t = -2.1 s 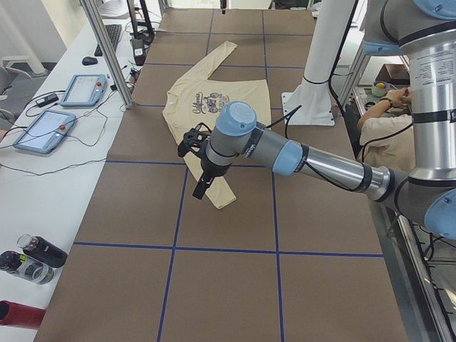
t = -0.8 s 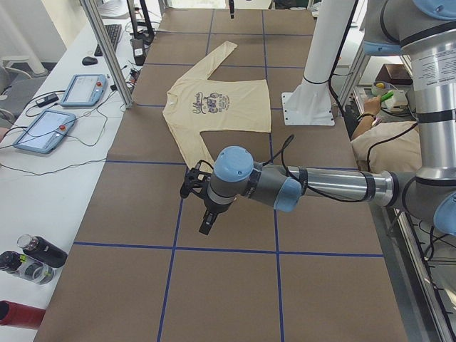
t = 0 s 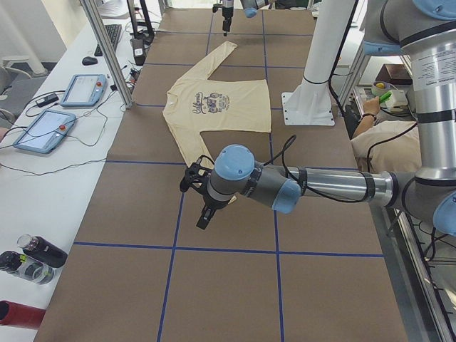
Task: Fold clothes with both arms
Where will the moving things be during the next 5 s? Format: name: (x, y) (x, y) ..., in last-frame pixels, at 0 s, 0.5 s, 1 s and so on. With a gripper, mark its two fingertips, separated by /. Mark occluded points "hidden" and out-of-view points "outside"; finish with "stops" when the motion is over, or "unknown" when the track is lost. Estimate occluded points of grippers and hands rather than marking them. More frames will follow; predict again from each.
robot's left gripper: (202, 223)/(214, 200) (201, 223)/(213, 200) (201, 223)/(213, 200) (201, 222)/(213, 200) (201, 221)/(213, 199) (200, 221)/(213, 198) (200, 220)/(212, 198) (199, 219)/(212, 197) (199, 216)/(212, 194) stops
robot's right gripper: (225, 36)/(228, 32) (225, 40)/(228, 36) (223, 43)/(227, 38) (223, 43)/(227, 39) (223, 44)/(227, 40) (224, 44)/(227, 41) (226, 42)/(226, 42) (220, 42)/(220, 42) (204, 50)/(204, 50) (197, 67)/(198, 67) (191, 82)/(191, 82)

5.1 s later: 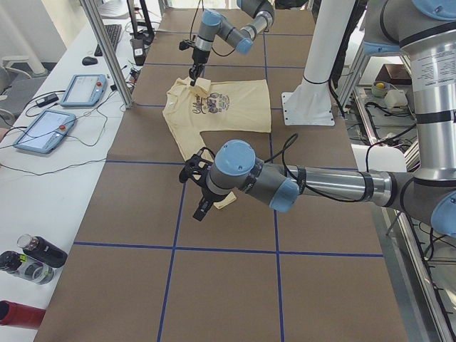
robot's left gripper: (198, 214)/(212, 192) (199, 215)/(212, 193) (198, 216)/(212, 194) (198, 203)/(209, 182) (205, 202)/(212, 183) (211, 215)/(216, 200) (213, 212)/(217, 200) (212, 210)/(216, 198) (215, 210)/(219, 200) (224, 203)/(224, 203) (213, 171)/(213, 170)
robot's right gripper: (192, 86)/(192, 86) (198, 98)/(198, 98) (199, 105)/(199, 105) (196, 108)/(199, 104) (196, 97)/(203, 91) (202, 87)/(209, 82) (205, 83)/(212, 79) (206, 84)/(212, 79) (206, 84)/(212, 79) (206, 83)/(212, 78) (206, 70)/(212, 66)

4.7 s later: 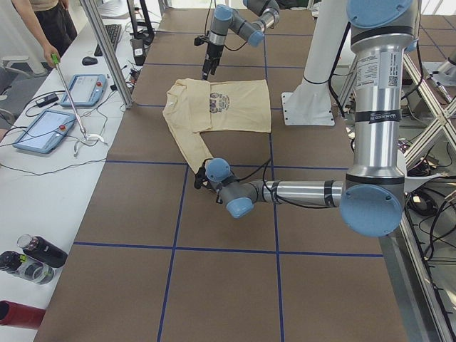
pale yellow long-sleeved shirt: (212, 117) (212, 114) (213, 111) (214, 107) stops
robot's left gripper: (224, 193)/(224, 193) (202, 148)/(202, 148) (197, 103)/(197, 103) (199, 74)/(199, 73) (204, 64)/(204, 64) (208, 65)/(208, 64) (210, 69)/(210, 60) (220, 77)/(219, 62) (225, 89)/(225, 73) (225, 96)/(224, 80) (225, 97)/(224, 80)
robot's right gripper: (205, 80)/(212, 75) (205, 62)/(211, 58) (204, 50)/(209, 45) (205, 44)/(209, 38) (205, 40)/(208, 34) (205, 39)/(208, 32) (205, 39)/(208, 33) (214, 54)/(220, 49) (237, 73)/(245, 69) (257, 80)/(265, 76) (261, 82)/(268, 79)

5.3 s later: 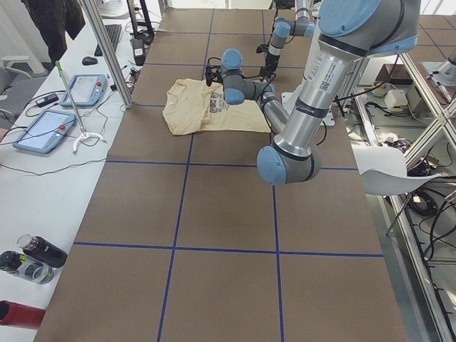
robot's left gripper: (225, 97)/(224, 80) (225, 98)/(224, 81) (226, 100)/(226, 84) (239, 109)/(237, 92) (259, 124)/(254, 109) (271, 131)/(265, 120) (272, 133)/(266, 123) (271, 133)/(267, 125) (270, 133)/(267, 127) (270, 128)/(270, 128) (276, 113)/(276, 113)
robot's right gripper: (261, 82)/(268, 79) (261, 82)/(267, 79) (263, 80)/(263, 80) (264, 77)/(264, 77) (264, 77)/(264, 77) (264, 77)/(264, 77) (264, 77)/(264, 77) (264, 77)/(264, 77) (264, 77)/(264, 77) (264, 77)/(264, 77) (268, 69)/(268, 69)

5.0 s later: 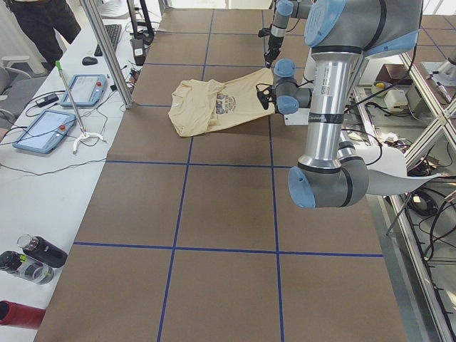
pale yellow long-sleeved shirt: (219, 103) (211, 104) (205, 105) (202, 106) stops
robot's left gripper: (276, 113)/(276, 113) (251, 103)/(251, 103) (218, 107)/(218, 107) (201, 111)/(201, 111) (187, 117)/(187, 117) (180, 126)/(180, 126) (178, 128)/(178, 128) (177, 129)/(177, 126) (172, 125)/(171, 119) stops
robot's right gripper: (268, 69)/(268, 69) (248, 68)/(249, 68) (215, 65)/(215, 65) (194, 64)/(195, 64) (186, 71)/(187, 71) (185, 76)/(185, 76) (184, 77)/(184, 77) (180, 79)/(186, 75) (185, 74)/(195, 69) (210, 75)/(220, 73) (215, 80)/(226, 79)

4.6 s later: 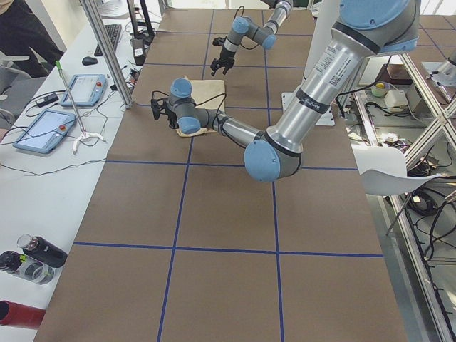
pale yellow long-sleeved shirt: (199, 106) (199, 106) (199, 106) (206, 104) (220, 100) (234, 96) (237, 96) stops
robot's left gripper: (171, 126)/(170, 120) (171, 128)/(170, 121) (171, 128)/(170, 121) (171, 128)/(170, 121) (172, 125)/(171, 118) (180, 121)/(178, 114) (195, 115)/(192, 107) (217, 120)/(214, 112) (231, 125)/(227, 117) (233, 127)/(230, 120) (232, 124)/(232, 123)
robot's right gripper: (212, 76)/(222, 74) (216, 82)/(226, 80) (217, 84)/(226, 82) (220, 84)/(222, 83) (233, 78)/(233, 78) (268, 80)/(269, 79) (276, 78)/(282, 75) (263, 69)/(272, 66) (245, 70)/(255, 66) stops

